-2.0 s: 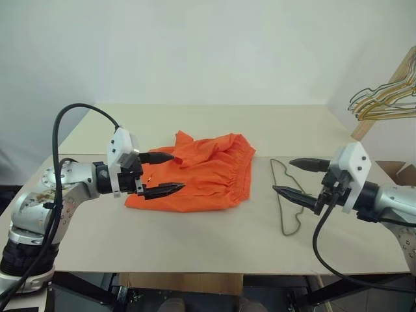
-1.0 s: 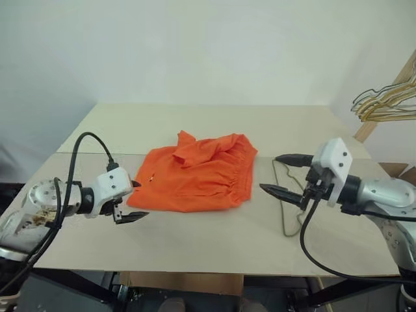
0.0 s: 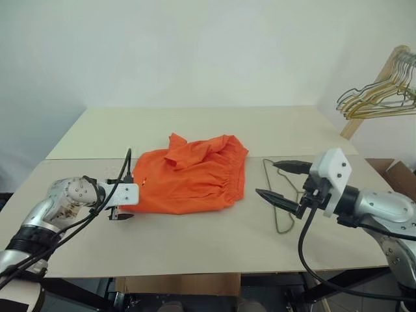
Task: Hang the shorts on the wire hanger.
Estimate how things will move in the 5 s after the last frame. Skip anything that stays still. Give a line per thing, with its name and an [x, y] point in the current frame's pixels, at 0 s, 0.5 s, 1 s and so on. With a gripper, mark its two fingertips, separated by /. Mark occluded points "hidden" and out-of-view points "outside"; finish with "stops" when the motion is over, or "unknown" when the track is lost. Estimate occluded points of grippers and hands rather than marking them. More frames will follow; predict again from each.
orange shorts: [190, 176] [190, 175] [191, 174] [193, 172] [190, 172] [190, 189] [195, 134] [204, 52] [202, 135] [181, 184] [187, 198]
olive wire hanger: [285, 195] [284, 195] [283, 195] [284, 195] [281, 194] [283, 195] [284, 195] [286, 194] [272, 189] [270, 192] [277, 194]
left gripper: [131, 194]/[135, 215] [136, 191]/[138, 203] [141, 189]/[141, 192] [139, 177]/[139, 179] [136, 178]/[136, 181] [133, 217]/[134, 220] outside outside [161, 138]/[161, 140] [129, 241]/[129, 243] [144, 261]/[144, 263]
right gripper: [272, 164]/[255, 190] [263, 175]/[250, 202] [253, 187]/[245, 215] [234, 180]/[234, 205] [228, 191]/[229, 198] [247, 204]/[248, 208] [251, 133]/[252, 137] [250, 35]/[252, 39] [247, 141]/[247, 144] [236, 174]/[237, 178] [248, 194]/[248, 198]

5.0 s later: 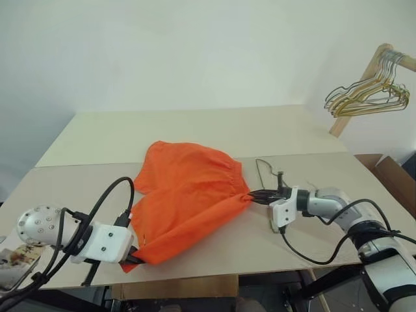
orange shorts: [187, 198] [191, 204] [195, 209] [198, 210] [200, 210] [199, 210] [193, 212] [189, 213] stops
olive wire hanger: [277, 194] [281, 196] [285, 197] [288, 198] [290, 198] [304, 177] [312, 103] [257, 127] [248, 130] [247, 131] [247, 140]
left gripper: [144, 261]/[144, 263] [151, 214]/[153, 224] [158, 167]/[161, 185] [187, 156]/[188, 176] [192, 162]/[194, 183] [197, 151]/[201, 171] [202, 115]/[209, 132] [209, 135]/[212, 153] [216, 160]/[218, 166] [212, 159]/[212, 161] [209, 162]/[209, 164]
right gripper: [248, 194]/[248, 198] [270, 194]/[267, 204] [293, 194]/[285, 211] [295, 204]/[288, 218] [294, 219]/[292, 224] [304, 199]/[306, 202] [328, 148]/[328, 152] [298, 125]/[298, 129] [291, 127]/[291, 130] [287, 131]/[287, 135] [283, 143]/[281, 157]

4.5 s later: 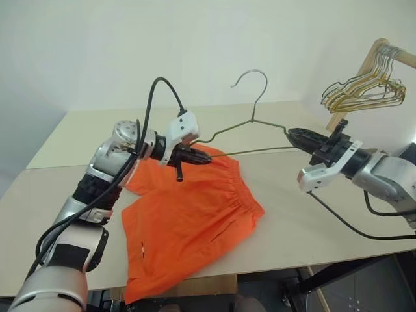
orange shorts: [188, 214] [190, 213] [191, 213] [192, 213] [194, 212] [196, 211] stops
olive wire hanger: [247, 131] [247, 140] [247, 149] [245, 152] [266, 161] [292, 176] [289, 187] [285, 199] [277, 197] [266, 191] [266, 188]
left gripper: [212, 159]/[212, 161] [209, 162]/[209, 164] [205, 165]/[205, 168] [206, 167]/[206, 169] [201, 156]/[202, 173] [191, 145]/[194, 177] [190, 153]/[192, 186] [189, 161]/[191, 196] [187, 163]/[188, 198] [186, 164]/[187, 199] [184, 161]/[187, 196]
right gripper: [287, 131]/[287, 135] [283, 143]/[281, 157] [279, 154]/[275, 180] [274, 172]/[272, 181] [286, 196]/[285, 199] [301, 218]/[300, 220] [295, 225]/[294, 228] [289, 233]/[288, 235] [278, 231]/[278, 233] [267, 224]/[267, 226] [271, 222]/[271, 225]

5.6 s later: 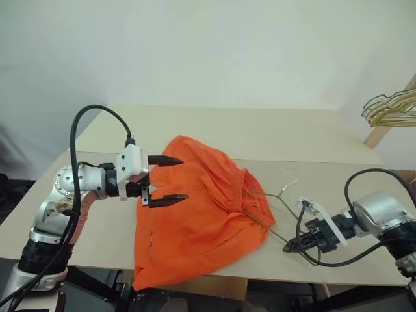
orange shorts: [198, 211] [196, 209] [197, 208] [196, 207] [192, 207] [189, 214] [189, 215] [187, 216] [185, 215] [181, 215] [180, 216]
olive wire hanger: [270, 208] [261, 174] [257, 178] [245, 165] [227, 157] [223, 166] [222, 166] [218, 162] [213, 154] [216, 149] [214, 150]
left gripper: [184, 162]/[189, 196] [187, 162]/[191, 197] [183, 165]/[189, 200] [192, 148]/[193, 182] [202, 126]/[198, 159] [195, 157]/[186, 181] [190, 173]/[191, 178] [187, 176]/[186, 179] [184, 175]/[183, 177] stops
right gripper: [283, 248]/[283, 250] [267, 205]/[267, 207] [263, 206]/[263, 209] [257, 195]/[257, 198] [249, 189]/[248, 192] [250, 193]/[250, 196] [256, 182]/[254, 189] [280, 155]/[268, 174] [311, 161]/[290, 176] [252, 193]/[238, 197] [231, 192]/[230, 194]

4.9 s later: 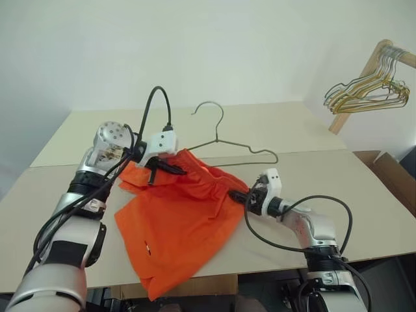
orange shorts: [179, 215] [183, 218] [197, 220] [201, 220] [200, 220] [200, 220] [209, 220] [215, 219] [218, 219] [225, 227] [238, 224]
olive wire hanger: [216, 149] [202, 155] [196, 156] [194, 169] [195, 174] [197, 179] [205, 177] [211, 174] [213, 172] [224, 176] [255, 166]
left gripper: [187, 172]/[186, 174] [174, 177]/[174, 180] [171, 181]/[170, 183] [166, 186]/[165, 189] [165, 187]/[165, 190] [166, 189]/[165, 192] [173, 189]/[172, 191] [178, 185]/[177, 188] [181, 183]/[180, 186] [194, 164]/[191, 180] [192, 126]/[195, 155]
right gripper: [229, 192]/[228, 194] [239, 192]/[238, 194] [255, 187]/[254, 190] [254, 190]/[253, 192] [257, 187]/[254, 192] [261, 182]/[256, 192] [265, 157]/[255, 176] [254, 178]/[248, 196] [246, 192]/[244, 196] [255, 205]/[253, 209] [274, 211]/[273, 213]

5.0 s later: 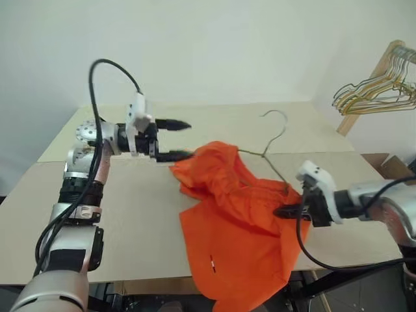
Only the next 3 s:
orange shorts: [238, 224] [286, 205] [359, 197] [374, 202] [374, 206] [372, 207] [384, 219]
olive wire hanger: [255, 166] [298, 150] hidden hidden hidden hidden hidden
left gripper: [192, 126]/[195, 155] [203, 80]/[219, 101] [216, 79]/[234, 103] [218, 84]/[235, 111] [218, 85]/[235, 113] [187, 113]/[207, 138] [164, 133]/[188, 157]
right gripper: [274, 211]/[273, 213] [296, 200]/[296, 203] outside outside outside [351, 73]/[327, 83] [323, 90]/[287, 102]

